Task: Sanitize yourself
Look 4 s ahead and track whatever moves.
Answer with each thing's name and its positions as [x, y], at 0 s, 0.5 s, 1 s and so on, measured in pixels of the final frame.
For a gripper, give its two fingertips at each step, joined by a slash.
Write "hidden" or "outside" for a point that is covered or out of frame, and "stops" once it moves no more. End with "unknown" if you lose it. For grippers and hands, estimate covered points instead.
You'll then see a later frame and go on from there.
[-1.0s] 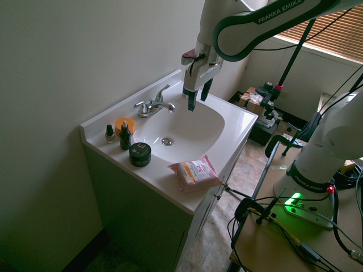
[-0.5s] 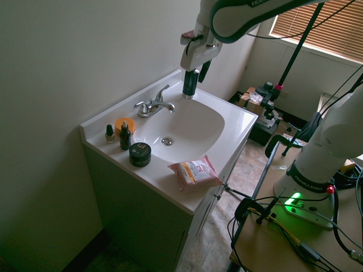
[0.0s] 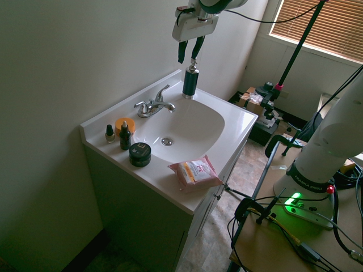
robot gripper: [181, 63]/[193, 58] [190, 57]/[196, 55] [193, 57]/[197, 56] [197, 57]/[198, 57] [195, 57]/[197, 57] [194, 58]/[196, 58] [192, 54]/[194, 54] [192, 63]/[194, 63] [194, 81]/[200, 77]

